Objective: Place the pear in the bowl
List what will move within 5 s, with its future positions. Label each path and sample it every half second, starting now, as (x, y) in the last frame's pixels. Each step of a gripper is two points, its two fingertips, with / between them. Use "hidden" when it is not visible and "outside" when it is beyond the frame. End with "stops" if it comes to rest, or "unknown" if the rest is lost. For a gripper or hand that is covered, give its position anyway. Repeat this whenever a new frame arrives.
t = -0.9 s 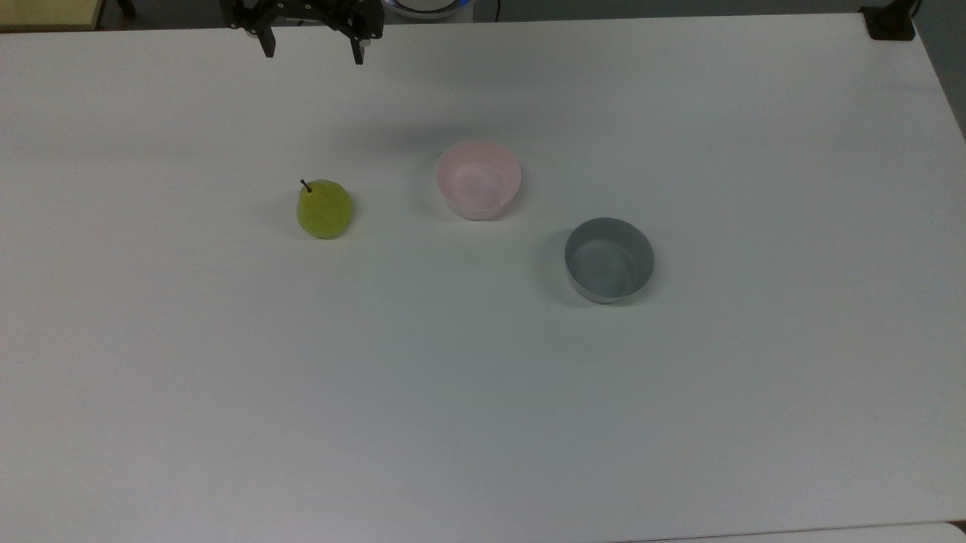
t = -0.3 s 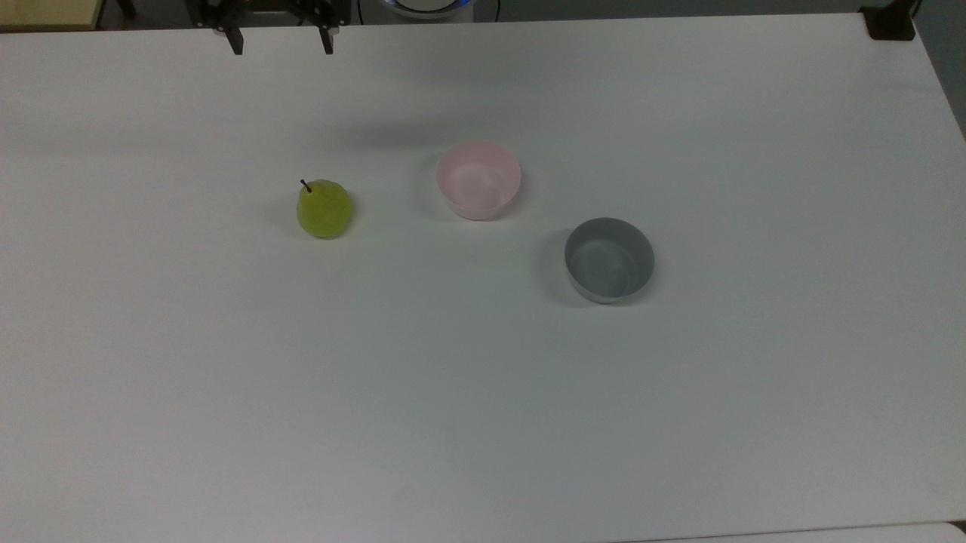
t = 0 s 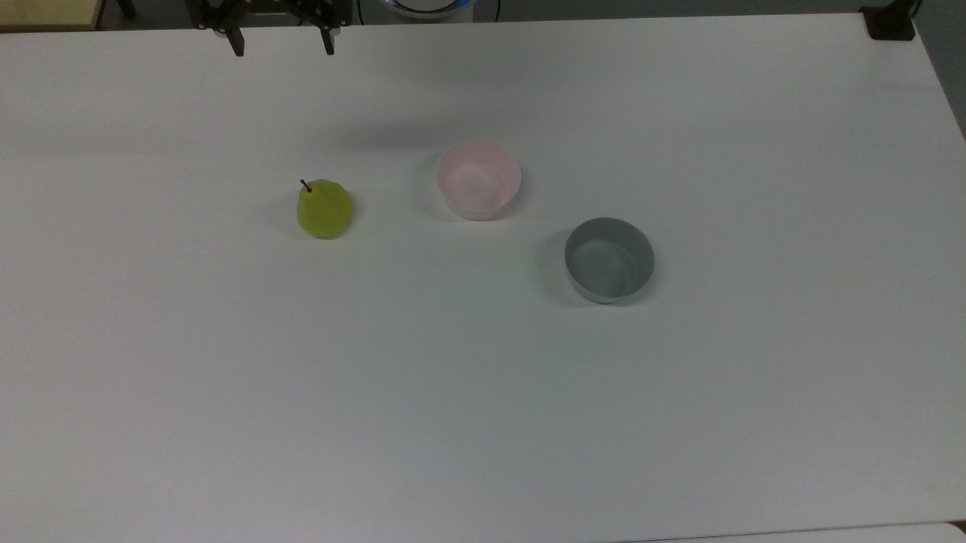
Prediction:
green pear: (324, 210) (324, 210) (324, 210) (324, 210) (324, 210) (320, 208) (305, 165) (327, 135) (420, 136) (479, 152) (485, 178)
gripper: (247, 49)/(328, 49) (260, 98)/(338, 97) (291, 180)/(360, 175) (290, 192)/(355, 183) (297, 202)/(348, 194) (294, 201)/(343, 194) (259, 150)/(316, 145) (291, 130)/(348, 123) (427, 128)/(479, 117) (454, 148)/(501, 135) (468, 178)/(510, 163)

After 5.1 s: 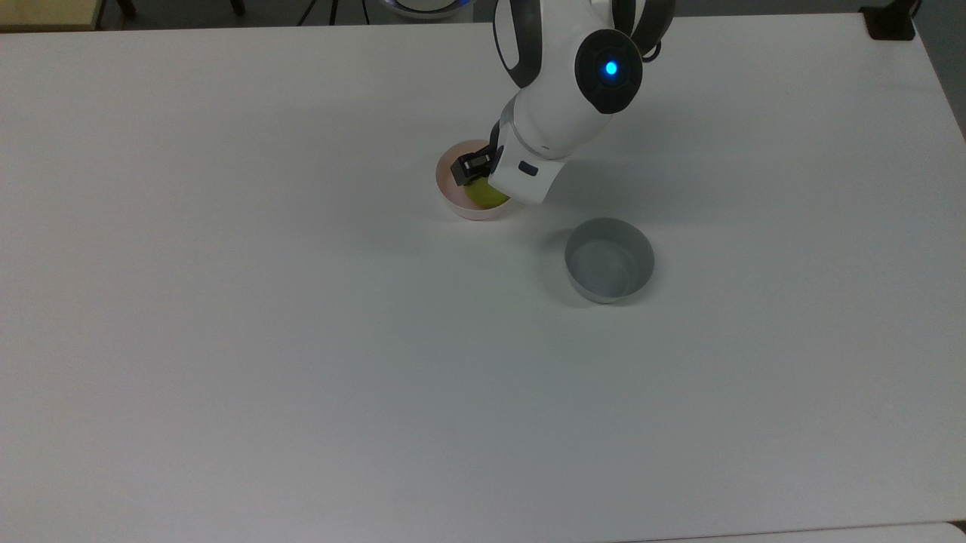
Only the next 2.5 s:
gripper: (467, 179)/(509, 165) (457, 180)/(512, 162) (446, 161)/(507, 146) (364, 108)/(439, 102) (232, 60)/(313, 68) unknown

